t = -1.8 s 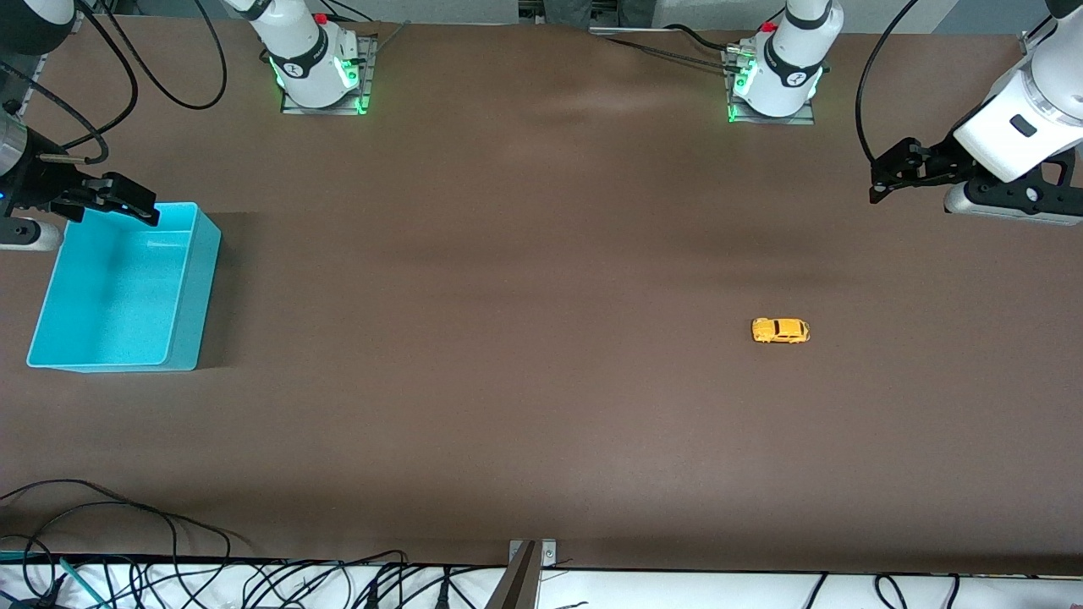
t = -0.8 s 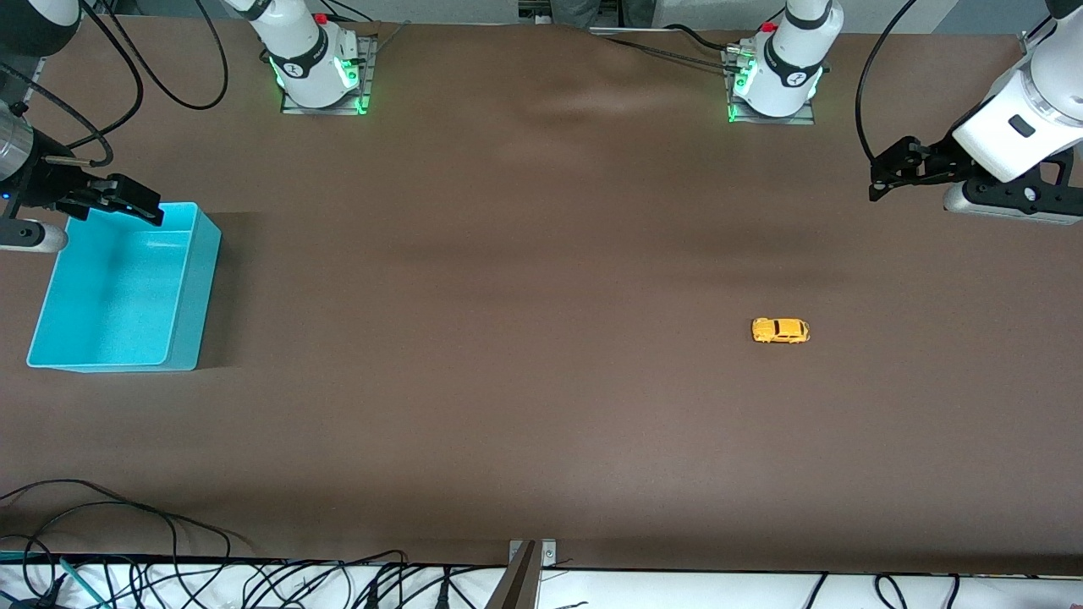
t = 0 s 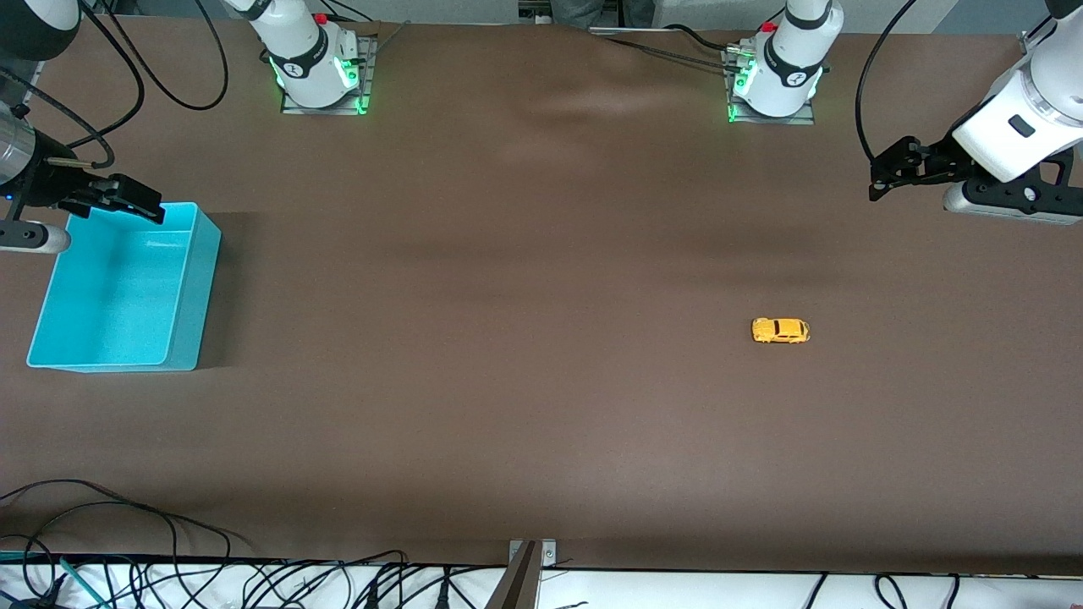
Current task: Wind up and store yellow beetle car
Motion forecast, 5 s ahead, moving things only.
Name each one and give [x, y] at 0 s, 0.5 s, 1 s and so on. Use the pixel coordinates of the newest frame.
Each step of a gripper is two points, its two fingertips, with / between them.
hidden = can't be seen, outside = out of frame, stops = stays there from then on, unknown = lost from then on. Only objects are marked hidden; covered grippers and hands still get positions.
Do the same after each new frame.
robot's left gripper: [874, 193]/[942, 202] [875, 193]/[942, 202] [876, 194]/[943, 202] [875, 193]/[943, 202] [877, 194]/[944, 202] [868, 202]/[934, 210] [848, 217]/[908, 234] [825, 261]/[869, 296] [797, 301]/[820, 345] [789, 310]/[799, 354] [785, 307]/[793, 350]

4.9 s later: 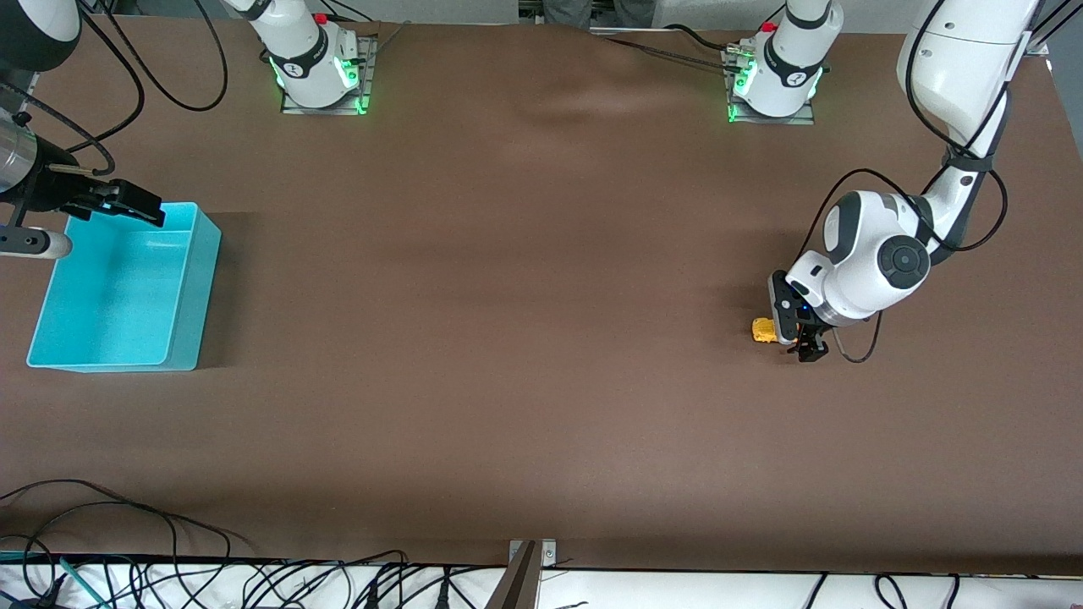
yellow beetle toy car: [780, 330] [780, 330] [782, 330] [783, 330] [833, 332] [869, 334] [873, 335] [810, 329] [624, 314] [429, 294] [256, 276]
robot's left gripper: [785, 308]/[793, 350] [782, 311]/[787, 344] [782, 319]/[785, 337] [785, 319]/[788, 338] [833, 322]/[836, 340] [880, 325]/[883, 343] [885, 325]/[888, 346] [896, 312]/[900, 356] [911, 290]/[917, 339] [929, 262]/[947, 313] [921, 231]/[958, 278]

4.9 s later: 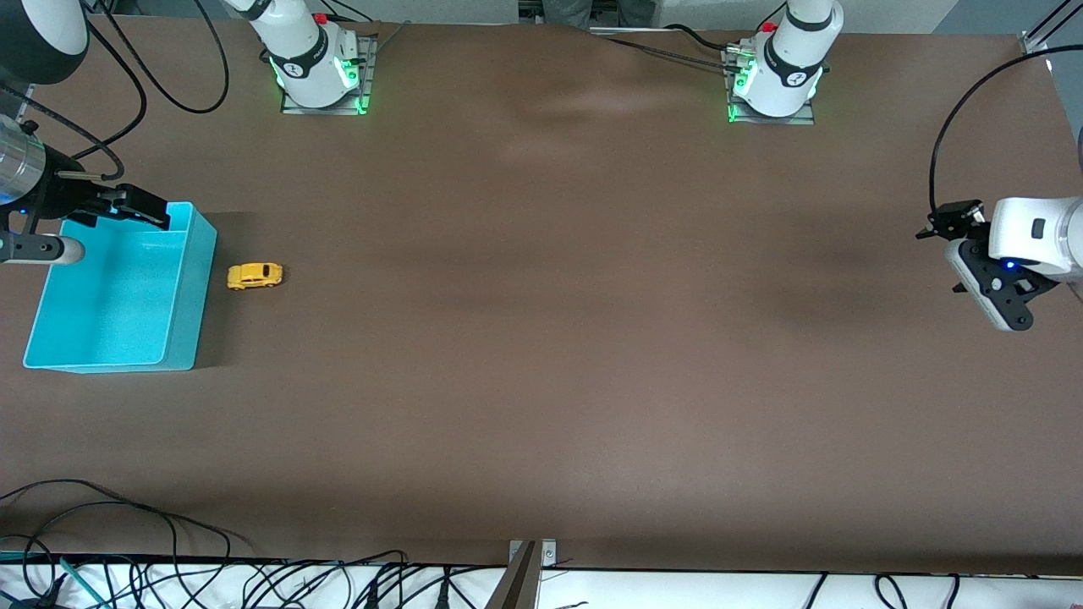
robot's left gripper: [923, 234]/[957, 282] [889, 227]/[941, 262] [852, 220]/[912, 243] [891, 230]/[960, 247] [882, 199]/[951, 217] stops
robot's right gripper: [97, 221]/[163, 223] [113, 242]/[175, 221] [136, 269]/[177, 224] [178, 268]/[199, 220] [211, 268]/[224, 223] [220, 284]/[228, 241] [244, 292]/[250, 250] [256, 299]/[260, 258] [256, 298]/[260, 259] [256, 292]/[259, 265] [259, 290]/[262, 270]

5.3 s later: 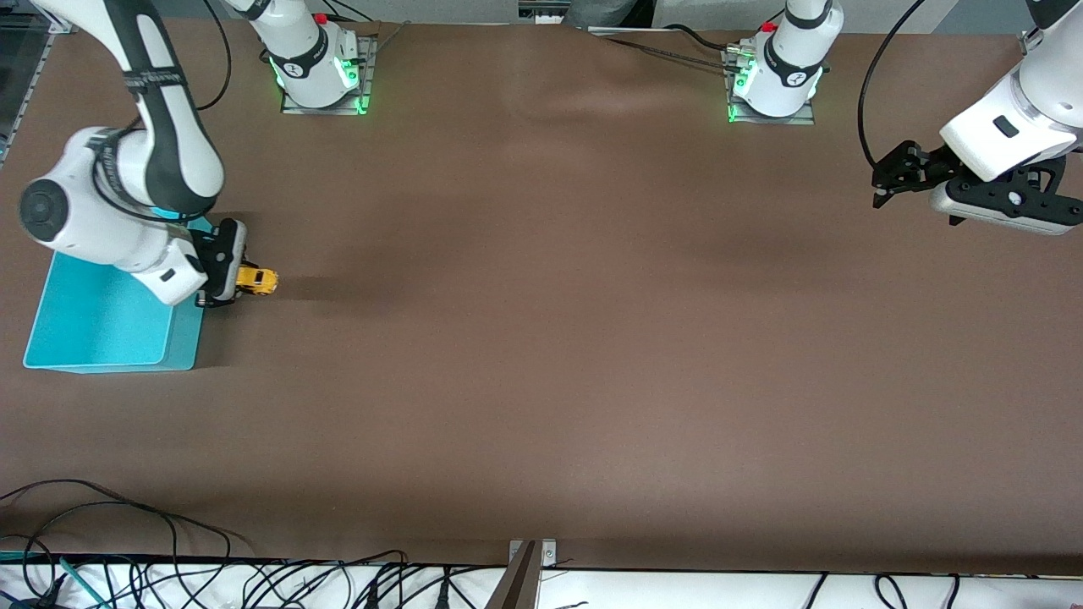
yellow beetle toy car: [249, 281] [162, 269] [119, 274] [130, 285] [139, 294] stops
robot's right gripper: [246, 291]/[250, 269] [158, 280]/[164, 257] [111, 285]/[117, 263] [130, 295]/[134, 274] [137, 304]/[140, 284] [139, 304]/[142, 284] [133, 315]/[141, 275] [120, 329]/[129, 285] [94, 336]/[113, 288] [56, 302]/[96, 257] [59, 253]/[117, 227]

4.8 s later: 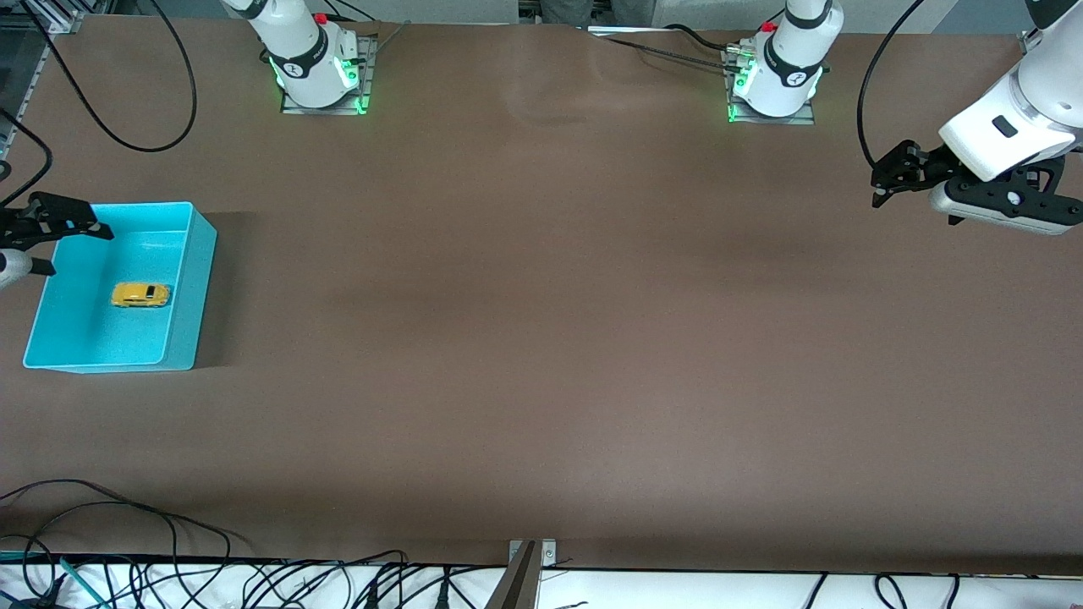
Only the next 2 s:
robot's right gripper: [56, 266]/[109, 234] [64, 217]/[129, 204] [52, 208]/[123, 201] [58, 181]/[131, 179] [37, 178]/[108, 179]

